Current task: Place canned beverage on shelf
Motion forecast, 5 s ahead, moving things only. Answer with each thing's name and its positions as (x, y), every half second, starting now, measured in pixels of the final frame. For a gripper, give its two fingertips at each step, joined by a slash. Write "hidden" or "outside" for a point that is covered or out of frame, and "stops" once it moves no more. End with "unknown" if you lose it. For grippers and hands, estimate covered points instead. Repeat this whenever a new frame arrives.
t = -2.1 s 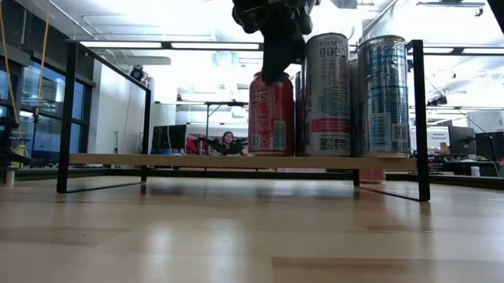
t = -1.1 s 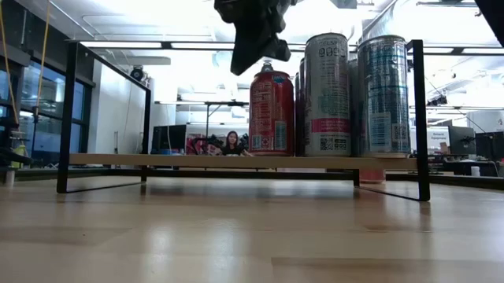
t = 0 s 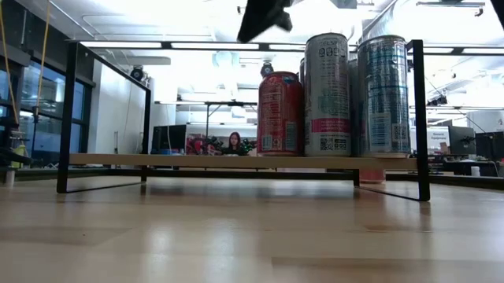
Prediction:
robot's right gripper: (240, 47)/(240, 47) outside outside outside outside outside outside/(320, 8) (346, 76)/(380, 88) (352, 115)/(387, 117) (350, 147)/(384, 144) (347, 156)/(381, 153)

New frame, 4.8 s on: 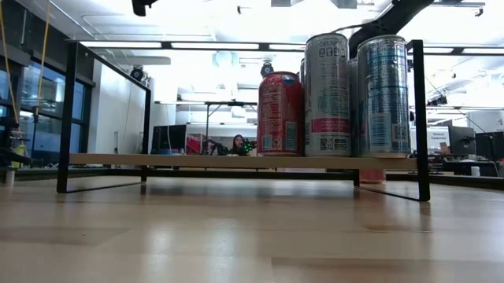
white and pink Spindrift can: (372, 158) (372, 158) (374, 156) hidden hidden hidden hidden hidden (226, 75) (231, 101) (231, 110)
robot's right gripper: (350, 156)/(384, 153) (347, 157)/(381, 153) (355, 156)/(378, 152) (345, 94)/(367, 98) (307, 27)/(323, 45) outside outside outside/(240, 14) (211, 67)/(228, 78) (215, 103)/(231, 107) (215, 108)/(233, 112)

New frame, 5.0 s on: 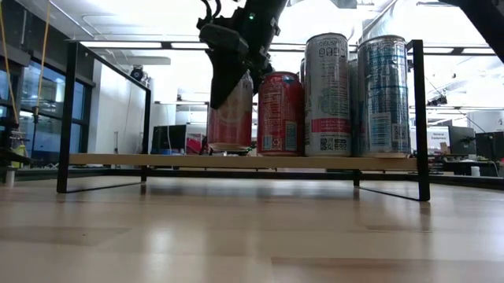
robot's right gripper: (215, 108)/(233, 112) (213, 107)/(232, 111) (205, 102)/(227, 109) (211, 111)/(230, 115) (215, 118)/(234, 120) (207, 113)/(231, 117) (196, 86)/(219, 95) (209, 50)/(225, 62) (253, 14)/(263, 34) outside/(293, 10) outside/(295, 14)

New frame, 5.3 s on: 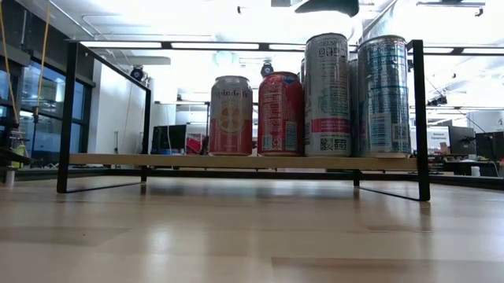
white and pink Spindrift can: (232, 116) (232, 116) (232, 116) (233, 115) (235, 115) (232, 113) (199, 102) (177, 107) (183, 108) stops
robot's left gripper: outside outside (207, 7)/outside (227, 66)/(227, 54) (241, 96)/(243, 92) (239, 93)/(240, 91) (194, 71)/(176, 66) (198, 87)/(174, 87) (210, 85)/(193, 88) (205, 87)/(183, 87) (207, 88)/(185, 86)
robot's right gripper: outside/(294, 12) outside/(291, 8) outside/(291, 8) outside outside outside/(297, 2) outside/(298, 3) outside/(294, 9) stops

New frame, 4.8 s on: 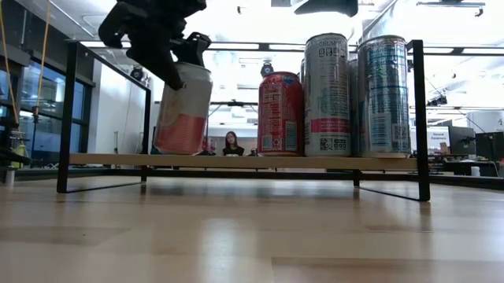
white and pink Spindrift can: (184, 108) (182, 109) (179, 111) (178, 111) (178, 111) (178, 111) (174, 111) (181, 110) (215, 110) (225, 119) (236, 120)
robot's left gripper: (207, 87)/(185, 86) (208, 87)/(184, 87) (211, 87)/(182, 87) (235, 25)/(228, 13) (192, 57)/(205, 37) (183, 86)/(207, 74) (166, 98)/(191, 91) (164, 97)/(178, 93) (215, 91)/(215, 88) (228, 103)/(224, 101) (240, 103)/(234, 103)

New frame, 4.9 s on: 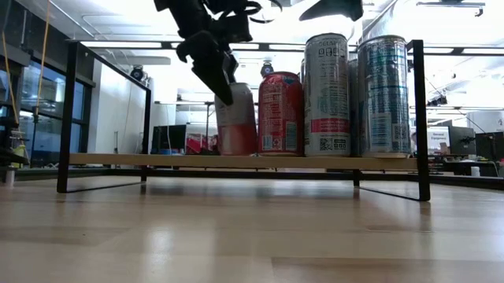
robot's left gripper: (237, 103)/(232, 103) (239, 103)/(234, 105) (241, 102)/(235, 103) (242, 102)/(236, 103) (244, 101)/(236, 102) (241, 101)/(235, 105) (231, 61)/(230, 51) outside outside outside outside

